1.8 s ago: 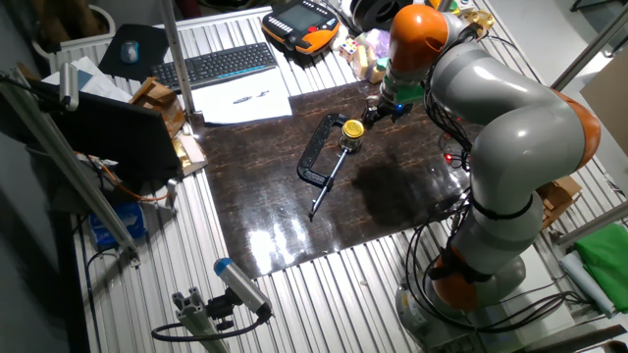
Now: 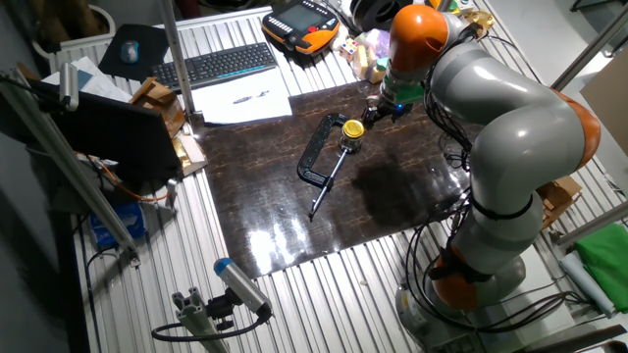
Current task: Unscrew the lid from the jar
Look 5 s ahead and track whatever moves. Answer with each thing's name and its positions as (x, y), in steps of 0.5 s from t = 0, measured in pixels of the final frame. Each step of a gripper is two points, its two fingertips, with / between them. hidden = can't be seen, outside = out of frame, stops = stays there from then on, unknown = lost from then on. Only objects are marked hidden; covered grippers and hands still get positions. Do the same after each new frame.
gripper: (367, 127)/(392, 121) (367, 127)/(392, 121) (367, 127)/(392, 121) (369, 128)/(388, 122) (373, 128)/(380, 126) (374, 127)/(374, 127) (368, 126)/(368, 126) (365, 128)/(365, 128) (362, 128)/(362, 128) (358, 128)/(358, 128) (355, 130)/(355, 130)

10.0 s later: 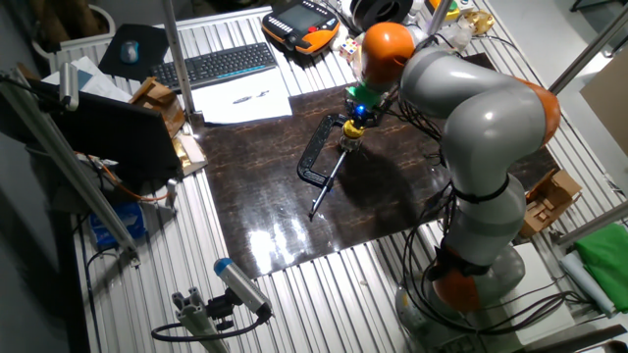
gripper: (355, 125)/(355, 125) (355, 125)/(355, 125) (354, 125)/(354, 125) (354, 125)/(354, 125) (354, 124)/(355, 126) (353, 119)/(355, 130) (355, 113)/(354, 134) (357, 114)/(352, 135) (358, 118)/(349, 136) stops

